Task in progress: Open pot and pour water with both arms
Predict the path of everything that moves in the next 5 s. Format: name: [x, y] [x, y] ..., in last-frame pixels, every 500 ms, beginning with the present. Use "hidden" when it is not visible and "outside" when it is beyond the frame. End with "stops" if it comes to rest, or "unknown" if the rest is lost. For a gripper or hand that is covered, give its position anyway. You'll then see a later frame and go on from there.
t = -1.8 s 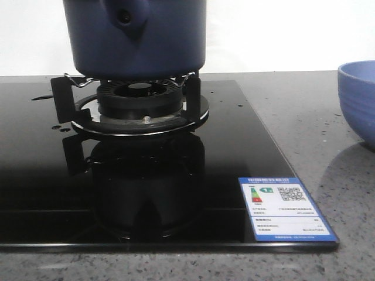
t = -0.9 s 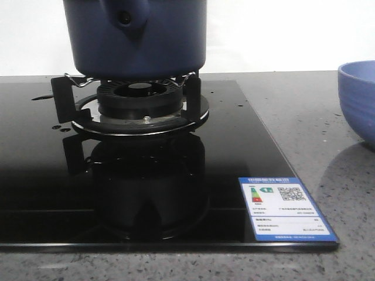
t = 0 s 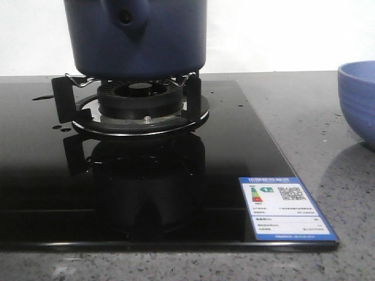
light blue bowl: [359, 101] [359, 101] [359, 101] [357, 100] [356, 46] hidden hidden hidden hidden hidden hidden

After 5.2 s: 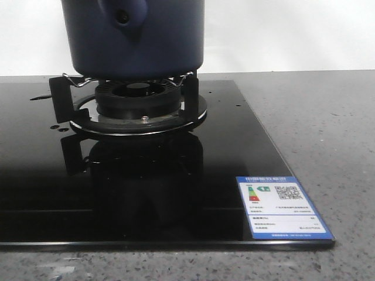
light blue bowl: hidden hidden hidden hidden [362, 78] [362, 86] [362, 94] [363, 100] stops

